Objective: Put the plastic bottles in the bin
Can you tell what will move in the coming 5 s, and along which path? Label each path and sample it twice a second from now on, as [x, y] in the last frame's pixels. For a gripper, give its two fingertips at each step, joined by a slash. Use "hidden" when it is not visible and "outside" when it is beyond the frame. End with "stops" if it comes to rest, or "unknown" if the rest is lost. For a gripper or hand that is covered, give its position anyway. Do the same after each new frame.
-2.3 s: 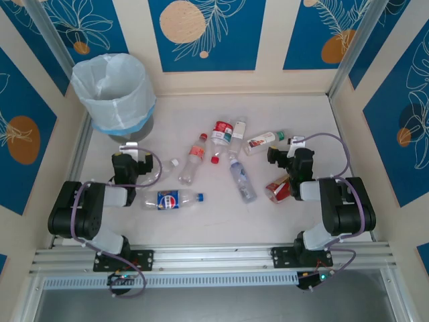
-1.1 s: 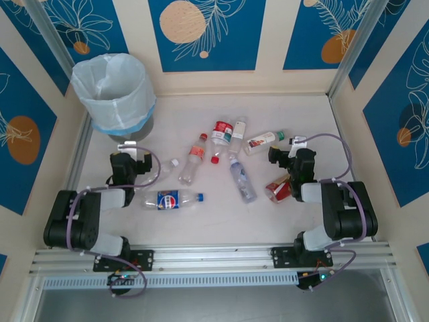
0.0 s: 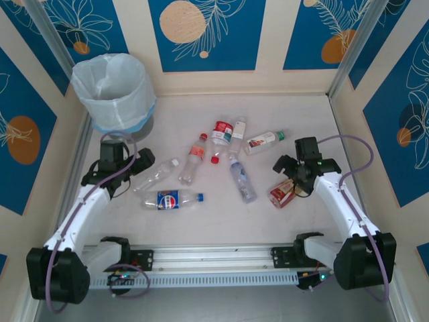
red and gold labelled bottle: [287, 190] [287, 190] [287, 190] [286, 189] [278, 184] [253, 179] [227, 172] [217, 168] [214, 167] [213, 166] [210, 155]
robot's left gripper: [130, 168]/[150, 157] [142, 166]/[160, 156] [142, 173]/[160, 162] [144, 172]/[161, 162] [156, 167]/[172, 159] [184, 168]/[200, 167] [203, 166]/[215, 170] [210, 170]/[218, 174] [210, 174]/[216, 177] [210, 173]/[215, 176] [207, 170]/[213, 172]
robot's right gripper: [280, 168]/[301, 182] [293, 178]/[311, 196] [292, 172]/[307, 189] [293, 173]/[303, 184] [284, 167]/[295, 177] [255, 157]/[266, 163] [226, 149]/[237, 155] [213, 145]/[223, 150] [211, 147]/[222, 151] [213, 147]/[230, 152] [221, 156]/[241, 155]

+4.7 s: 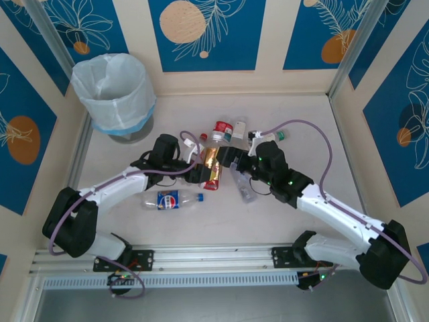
red and gold labelled bottle: [212, 164] [208, 149] [185, 109] [149, 63] [116, 62] [113, 73] [114, 82] hidden hidden hidden hidden
robot's left gripper: [209, 173]/[215, 175] [205, 165]/[212, 167] [180, 121]/[191, 122] [139, 75]/[153, 75] [108, 72]/[122, 71] [109, 88]/[123, 87] [108, 88]/[126, 86] [106, 79]/[129, 76] [115, 79]/[142, 75] [164, 125]/[186, 127] [161, 147]/[182, 144]
robot's right gripper: [219, 151]/[237, 154] [221, 160]/[240, 154] [225, 159]/[245, 153] [225, 159]/[244, 151] [226, 161]/[244, 154] [227, 160]/[246, 155] [230, 159]/[249, 155] [229, 160]/[249, 156] [237, 166]/[258, 166] [233, 163]/[255, 163] [227, 166]/[247, 164]

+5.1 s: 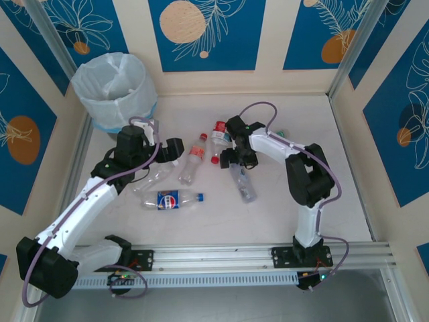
bluish clear water bottle: [243, 180] [243, 180] [242, 179] [240, 172] [224, 161] [213, 155] [201, 150] [191, 139] [182, 128] [162, 104] [127, 64]
robot's left gripper: [160, 146]/[181, 143] [155, 147]/[177, 143] [156, 149]/[178, 145] [161, 150]/[182, 145] [179, 147]/[196, 146] [192, 150]/[204, 158] [199, 153]/[206, 160] [201, 154]/[205, 158] [187, 140]/[194, 144] [160, 110]/[170, 113] [121, 71]/[132, 73]
robot's right gripper: [227, 167]/[246, 165] [229, 169]/[245, 166] [230, 169]/[242, 166] [231, 160]/[243, 158] [221, 138]/[230, 141] [204, 129]/[210, 131] [201, 130]/[206, 130] [200, 130]/[206, 130] [217, 129]/[233, 131] [227, 140]/[248, 143] [229, 141]/[250, 144]

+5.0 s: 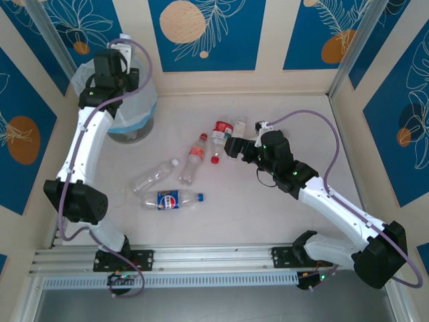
bluish clear water bottle: [127, 64] [112, 63] [113, 71] hidden hidden hidden hidden hidden hidden hidden hidden
robot's left gripper: [121, 72]/[133, 73] [107, 68]/[117, 68] [108, 76]/[120, 77] [106, 80]/[127, 79] [105, 78]/[130, 76] [107, 79]/[132, 75] [144, 107]/[165, 106] [150, 130]/[171, 130] [148, 132]/[170, 132] [149, 135]/[170, 135] [149, 135]/[170, 135]
robot's right gripper: [228, 141]/[250, 144] [229, 142]/[250, 146] [231, 143]/[252, 147] [231, 143]/[253, 148] [233, 144]/[255, 149] [240, 141]/[261, 150] [255, 139]/[273, 153] [275, 138]/[287, 158] [276, 127]/[284, 148] [278, 123]/[283, 140] [277, 131]/[281, 144]

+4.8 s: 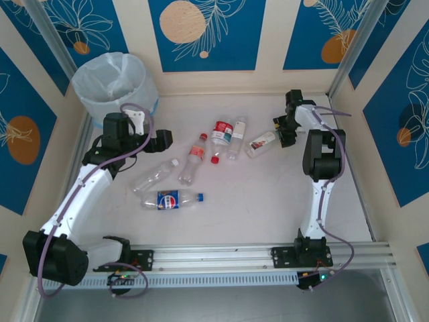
white-labelled bottle with green neck: [265, 142] [263, 141] [263, 146] [259, 144] [235, 149] [225, 152] [222, 155] [219, 155] [216, 156] [216, 154] [215, 152]
robot's left gripper: [149, 135]/[170, 135] [150, 136]/[171, 136] [150, 137]/[171, 136] [152, 139]/[173, 137] [161, 143]/[180, 142] [176, 148]/[195, 150] [205, 161]/[219, 172] [207, 155]/[221, 165] [212, 156]/[223, 164] [214, 158]/[221, 163] [212, 154]/[219, 159]
robot's right gripper: [277, 129]/[282, 143] [277, 134]/[280, 142] [277, 139]/[280, 146] [274, 133]/[277, 141] [244, 127]/[251, 133] [227, 128]/[235, 131] [219, 133]/[227, 134] [218, 132]/[225, 134] [215, 132]/[222, 135] [217, 133]/[223, 135] [216, 131]/[235, 138]

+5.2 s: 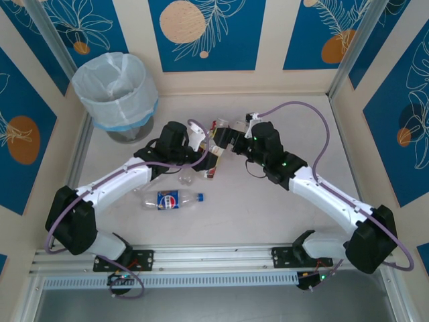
white-labelled bottle with green neck: [214, 151] [212, 148] [198, 129] [170, 107] [142, 84] [115, 61] [116, 62] [119, 74] [118, 87] [118, 89] hidden
robot's left gripper: [211, 153]/[218, 159] [208, 151]/[216, 156] [193, 133]/[202, 137] [166, 109]/[176, 112] [142, 74]/[154, 76] [111, 66]/[123, 64] [110, 65]/[122, 63] [117, 76]/[134, 73] [117, 75]/[136, 72] [116, 73]/[139, 70] [130, 73]/[154, 71]
robot's right gripper: [217, 132]/[237, 137] [220, 139]/[240, 136] [219, 146]/[239, 141] [215, 153]/[233, 144] [214, 154]/[232, 146] [217, 155]/[235, 146] stops

